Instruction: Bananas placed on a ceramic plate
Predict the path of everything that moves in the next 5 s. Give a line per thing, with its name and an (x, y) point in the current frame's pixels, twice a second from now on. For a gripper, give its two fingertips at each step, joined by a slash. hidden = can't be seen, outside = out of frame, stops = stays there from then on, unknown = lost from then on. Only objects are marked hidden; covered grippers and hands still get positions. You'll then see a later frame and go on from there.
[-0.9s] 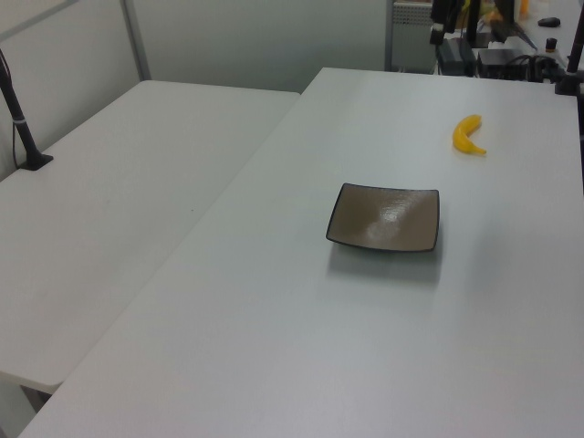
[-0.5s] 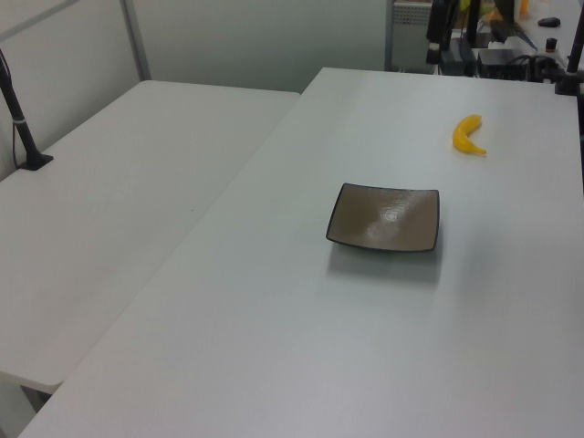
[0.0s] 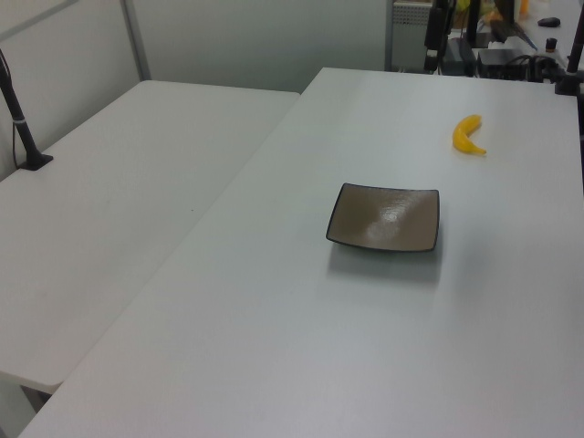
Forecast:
yellow banana: (464, 136) (464, 136) (464, 136) (464, 136) (464, 136) (464, 136) (464, 136) (464, 136) (464, 136) (468, 137) (470, 125)
black robot gripper: (430, 70)/(440, 57) (430, 53)/(456, 60) (443, 42)/(477, 54) (443, 56)/(474, 67) (436, 88)/(467, 99) (439, 108)/(470, 119) (444, 119)/(474, 129) (448, 124)/(476, 134) (454, 129)/(474, 136) (459, 129)/(470, 135) (461, 118)/(473, 123)

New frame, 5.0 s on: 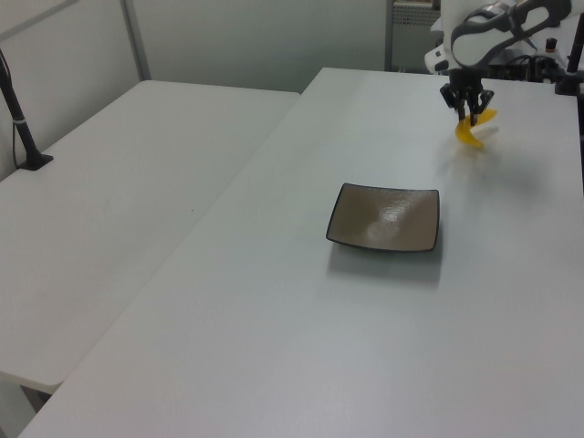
yellow banana: (470, 128) (466, 95) (447, 98) (423, 132) (397, 173) (378, 199) (380, 212) (379, 217) stops
black robot gripper: (462, 121)/(474, 126) (456, 89)/(468, 95) (437, 92)/(446, 99) (417, 126)/(422, 133) (396, 166)/(396, 174) (381, 190)/(377, 200) (382, 193)/(375, 206) (385, 177)/(372, 193) (423, 116)/(410, 135) (462, 59)/(448, 76) (465, 48)/(449, 61)

